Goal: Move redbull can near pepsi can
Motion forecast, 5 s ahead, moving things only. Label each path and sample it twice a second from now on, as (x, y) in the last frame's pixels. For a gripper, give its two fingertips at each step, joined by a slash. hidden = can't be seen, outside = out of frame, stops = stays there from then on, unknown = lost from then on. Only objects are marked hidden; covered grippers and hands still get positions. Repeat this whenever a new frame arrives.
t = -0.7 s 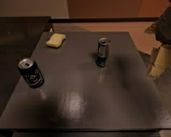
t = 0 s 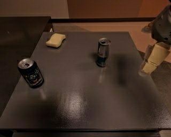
slim blue and silver Red Bull can: (103, 52) (103, 52) (103, 52) (103, 52) (103, 52) (103, 52) (96, 48) (84, 44) (69, 45) (61, 51) (56, 56)
robot gripper with beige fingers: (142, 74)/(143, 31) (127, 69)/(131, 30) (113, 64)/(120, 29) (103, 60)/(111, 31) (101, 57)/(107, 38) (100, 54)/(104, 43) (93, 49)/(96, 40) (81, 45)/(83, 36) (67, 45)/(68, 36) (58, 51)/(60, 42) (53, 56)/(54, 47)

